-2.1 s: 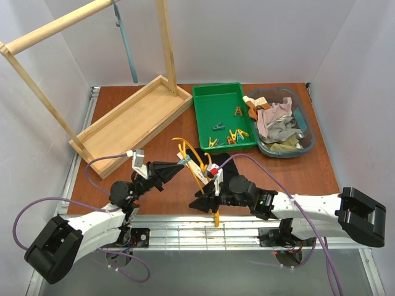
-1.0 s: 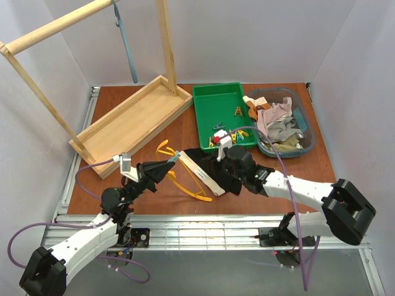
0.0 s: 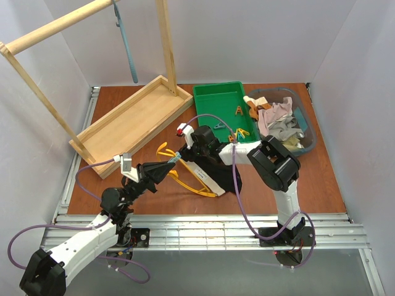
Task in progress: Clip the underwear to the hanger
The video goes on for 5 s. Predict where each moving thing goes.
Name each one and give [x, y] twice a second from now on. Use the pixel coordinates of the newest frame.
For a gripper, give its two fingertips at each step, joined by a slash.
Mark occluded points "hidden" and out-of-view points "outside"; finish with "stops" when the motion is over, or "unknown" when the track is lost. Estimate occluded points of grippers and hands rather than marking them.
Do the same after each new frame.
yellow plastic hanger: [184, 174] [181, 174] [181, 174] [187, 175] [192, 176] [190, 177] [190, 178] stops
black underwear with cream waistband: [212, 172] [210, 171] [218, 176] [214, 171] [210, 167] [201, 169] stops
right gripper: [180, 155]/[183, 149] [181, 153]/[184, 149] [193, 155]/[194, 151] [195, 152]/[197, 149] [196, 151]/[198, 148] [189, 154]/[191, 151] [187, 154]/[189, 151] stops

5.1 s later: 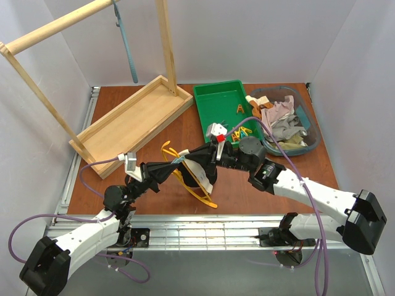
yellow plastic hanger: [187, 178] [185, 179] [186, 179] [192, 182] [197, 183] stops
black underwear with cream waistband: [199, 171] [195, 174] [197, 172] [193, 175] stops
pale teal clothespin: [178, 160] [177, 161] [176, 162] [184, 154] [188, 149] stops
left gripper: [177, 162]/[179, 165] [175, 160]/[180, 166] [174, 159]/[181, 169] [177, 159]/[184, 166] [178, 161]/[185, 165] [172, 150]/[180, 152] [168, 143]/[177, 145] [166, 144]/[175, 146] stops
right gripper: [185, 157]/[187, 154] [184, 159]/[186, 155] [183, 160]/[186, 156] [191, 167]/[195, 159] [196, 181]/[202, 171] [213, 180]/[211, 167] [223, 173]/[217, 157] [222, 155]/[218, 141] [221, 138]/[220, 124] [223, 127]/[223, 113] [227, 120]/[228, 108]

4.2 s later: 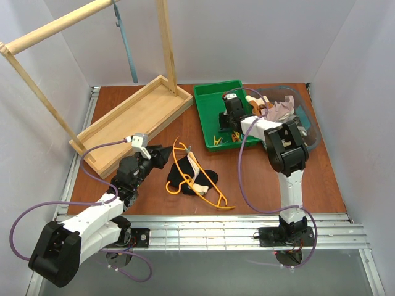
orange clothespin: hidden hidden hidden hidden [226, 114] hidden hidden [224, 172] stops
left gripper: [163, 146]/[172, 147] [163, 146]/[172, 147] [163, 146]/[172, 147] [164, 146]/[173, 148] [165, 148]/[174, 150] [166, 149]/[175, 152] [166, 151]/[176, 154] [186, 159]/[194, 165] [204, 169]/[207, 177] [212, 173]/[211, 183] [214, 174]/[214, 184]
right gripper: [221, 130]/[221, 116] [225, 123]/[225, 111] [229, 117]/[230, 105] [228, 120]/[228, 108] [222, 129]/[223, 117] [216, 150]/[216, 139] [209, 173]/[207, 164] [221, 177]/[220, 170] [231, 174]/[231, 165] [232, 177]/[232, 166] [230, 183]/[229, 170]

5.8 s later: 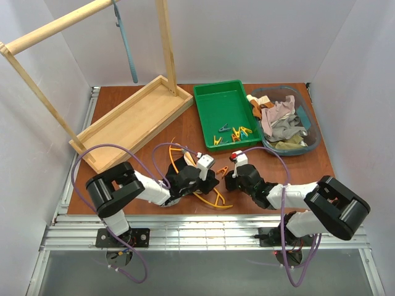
left gripper: [215, 174]/[218, 182] [217, 172]/[223, 179] [218, 171]/[225, 177] [219, 169]/[227, 176] [220, 168]/[227, 175] [220, 168]/[226, 175] [219, 169]/[224, 175] [217, 170]/[223, 176] [216, 171]/[222, 177] [215, 172]/[220, 177] [214, 173]/[219, 178]
right gripper: [228, 189]/[225, 176] [236, 188]/[231, 173] [239, 188]/[233, 173] [239, 189]/[233, 174] [239, 189]/[233, 175] [239, 189]/[233, 175] [238, 191]/[232, 176] [237, 192]/[231, 177] [236, 194]/[229, 179] [235, 195]/[228, 180] [234, 197]/[227, 182]

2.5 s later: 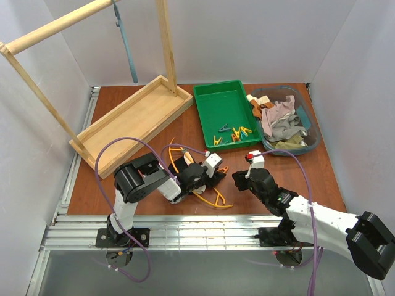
orange clothespin: [223, 171] [222, 172] [221, 172] [220, 173] [219, 174] [218, 174] [217, 175] [216, 176] [215, 176] stops
left gripper: [220, 168]/[226, 175] [219, 169]/[224, 175] [217, 170]/[223, 176] [216, 171]/[222, 177] [215, 172]/[220, 177] [214, 173]/[219, 178] [212, 173]/[217, 179] [211, 174]/[216, 179] [210, 175]/[214, 180] [209, 176]/[213, 181] [207, 177]/[211, 181]
right gripper: [239, 189]/[233, 175] [238, 191]/[232, 176] [237, 192]/[231, 177] [236, 194]/[229, 179] [235, 195]/[228, 180] [234, 197]/[227, 182] [233, 198]/[226, 183] [232, 200]/[225, 184] [231, 201]/[224, 186] [230, 203]/[223, 187] [229, 204]/[222, 189]

